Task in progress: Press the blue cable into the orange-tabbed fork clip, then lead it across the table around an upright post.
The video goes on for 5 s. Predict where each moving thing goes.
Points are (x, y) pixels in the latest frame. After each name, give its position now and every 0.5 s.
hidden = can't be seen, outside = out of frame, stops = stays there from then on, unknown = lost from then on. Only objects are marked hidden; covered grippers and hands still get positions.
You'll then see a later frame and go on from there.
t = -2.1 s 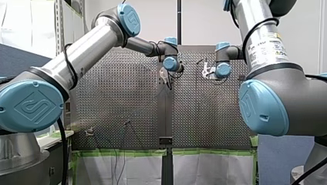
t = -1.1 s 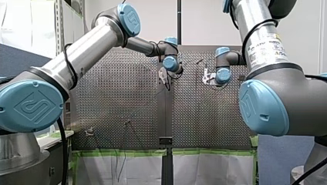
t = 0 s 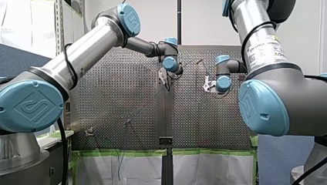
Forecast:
blue cable: (145, 106) (161, 134) (168, 136) (166, 136) (166, 132) (173, 131) (175, 119) (176, 109) (177, 102) (177, 101) (179, 101)
robot's left gripper: (180, 70) (180, 70) (180, 71) (180, 71) (180, 71) (179, 77) stops
robot's right gripper: (221, 90) (221, 93) (221, 93) (222, 94) (223, 96) (223, 99) (226, 113) (228, 123) (229, 131) (229, 134) (229, 134)

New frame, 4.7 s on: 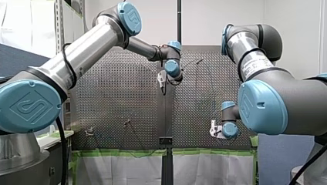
blue cable: (177, 100) (180, 100) (185, 98) (187, 96) (185, 96) (191, 96) (195, 97) (194, 100) (195, 105) (195, 103) (193, 96)
robot's left gripper: (179, 78) (183, 79) (193, 78) (194, 76) (193, 67) (191, 57) (188, 50) (182, 48) stops
robot's right gripper: (229, 134) (229, 134) (229, 134) (229, 134) (229, 134) (228, 134) (227, 134) (231, 137) (232, 125) (231, 124) (235, 134)

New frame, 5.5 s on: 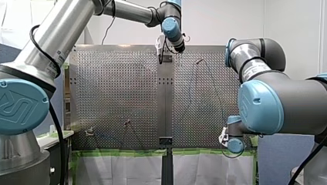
blue cable: (191, 89) (166, 162) (161, 180) (161, 181) (161, 180) (163, 179) (164, 178) (164, 176) (166, 175) (172, 174) (176, 174)
robot's left gripper: (181, 48) (182, 48) (182, 48) (182, 48) (182, 48) (182, 48) (182, 51) (182, 54) (181, 57) (183, 55) (186, 48)
robot's right gripper: (240, 142) (244, 155) (243, 174) (238, 171) (233, 156) (226, 138) (224, 119) (224, 101) (224, 86) (227, 72) (230, 76)

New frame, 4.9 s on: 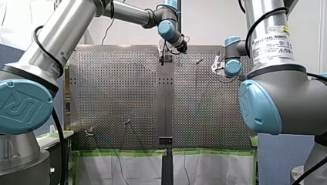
blue cable: (176, 174) (177, 175) (177, 175) (181, 174) (184, 172) (187, 169) (185, 169) (185, 167) (184, 165) (183, 163) (181, 160)
robot's left gripper: (185, 48) (187, 51) (184, 52) (182, 52) (189, 51) (190, 59) (193, 59) (195, 60) (198, 63) (198, 70) (193, 68)
robot's right gripper: (230, 73) (229, 78) (229, 78) (228, 77) (228, 63) (227, 58) (225, 58) (220, 51) stops

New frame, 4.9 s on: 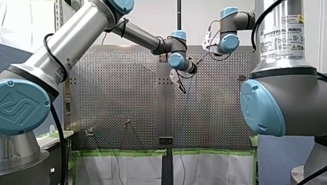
blue cable: (181, 161) (178, 155) (174, 146) (172, 135) (170, 126) (170, 124) (172, 128) (173, 131) (175, 137) stops
robot's left gripper: (194, 69) (188, 62) (185, 51) (184, 42) (182, 43) (180, 45) (181, 56) (181, 60) (181, 66) (181, 67) (179, 72)
robot's right gripper: (218, 51) (219, 50) (220, 49) (223, 47) (226, 45) (228, 46) (231, 49) (232, 55) (230, 61) (228, 67) (225, 72)

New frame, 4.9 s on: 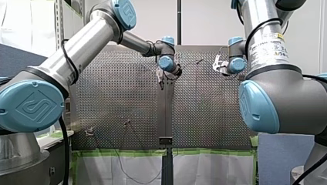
blue cable: (175, 138) (175, 138) (174, 134) (173, 132) (173, 130) (172, 125) (172, 118) (171, 110) (170, 101) (170, 96) (172, 94)
robot's left gripper: (179, 72) (179, 73) (178, 73) (177, 73) (177, 72) (177, 72) (176, 70) (178, 69) (177, 69) (175, 73) (174, 77)
robot's right gripper: (226, 72) (224, 78) (223, 84) (223, 87) (224, 88) (224, 91) (224, 99) (228, 115) (232, 127) (233, 136) (234, 141)

